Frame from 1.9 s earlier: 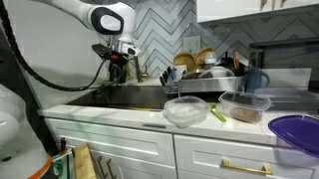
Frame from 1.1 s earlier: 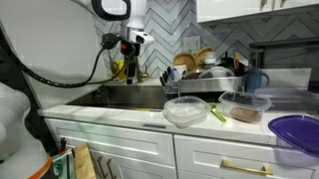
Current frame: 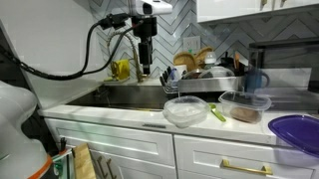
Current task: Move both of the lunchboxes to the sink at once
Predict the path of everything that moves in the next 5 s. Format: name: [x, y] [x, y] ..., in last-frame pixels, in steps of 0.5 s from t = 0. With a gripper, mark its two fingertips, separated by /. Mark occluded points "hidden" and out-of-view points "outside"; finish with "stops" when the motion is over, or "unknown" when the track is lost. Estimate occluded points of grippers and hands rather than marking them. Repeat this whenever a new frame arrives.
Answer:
gripper: [147, 74]/[149, 65] [184, 66]/[176, 62] [197, 51]/[185, 47] [225, 29]/[207, 31] [252, 53]/[233, 51] [256, 58]/[236, 55] [256, 58]/[236, 55] [256, 58]/[236, 55] [256, 58]/[236, 55] [254, 69]/[239, 62] [248, 95]/[237, 82]

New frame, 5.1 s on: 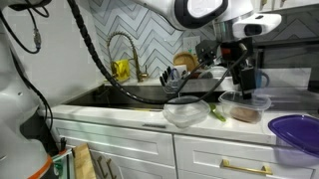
clear deep plastic lunchbox: [244, 107] [244, 107] [241, 106] [239, 103] [242, 98] [251, 80] [254, 66] [238, 66] [213, 78] [191, 92] [185, 100]
gripper: [248, 98]/[237, 85] [246, 112]/[239, 97] [247, 114]/[244, 108] [247, 112]/[246, 111] [252, 108]/[252, 107] [264, 89]/[263, 87] [267, 70]/[267, 69] [254, 66]/[253, 65] [215, 87]/[215, 86] [202, 98]/[201, 97] [199, 105]/[198, 104]

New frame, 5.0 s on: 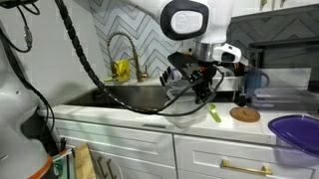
clear deep plastic lunchbox: [185, 100] [186, 108] [185, 109] [185, 108] [183, 106] [171, 92] [147, 74] [132, 69] stops
clear square plastic lunchbox: [186, 111] [186, 111] [186, 111] [185, 112] [183, 110] [170, 97] [146, 79] [131, 73] stops
gripper: [199, 105]/[198, 104] [205, 108]/[197, 99] [206, 116]/[192, 102] [198, 121]/[193, 115] [196, 118]/[195, 117] [190, 107]/[189, 106] [167, 77]/[165, 77] [149, 71]/[148, 71] [149, 71]/[147, 71] [151, 68]/[150, 68] [143, 72]/[142, 72]

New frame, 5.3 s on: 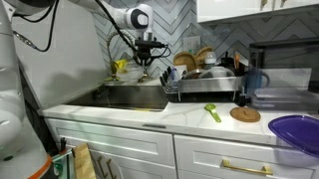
clear deep plastic lunchbox: [130, 71] [126, 74] [124, 79] [124, 84] [130, 93] [133, 99] [135, 100] [138, 104] [141, 108] [144, 109] [145, 109]
clear square plastic lunchbox: [130, 74] [126, 77] [123, 81] [123, 86] [129, 95] [133, 101] [134, 102] [137, 106] [141, 110] [144, 111] [144, 111]
gripper: [144, 72]/[143, 72] [140, 76]/[139, 76] [135, 79]/[134, 79] [137, 87]/[136, 87] [141, 94]/[141, 94] [145, 102]/[145, 102] [146, 102]/[145, 102] [149, 109]/[148, 109] [151, 107]/[147, 107] [153, 102]/[144, 101] [148, 96]/[137, 95]

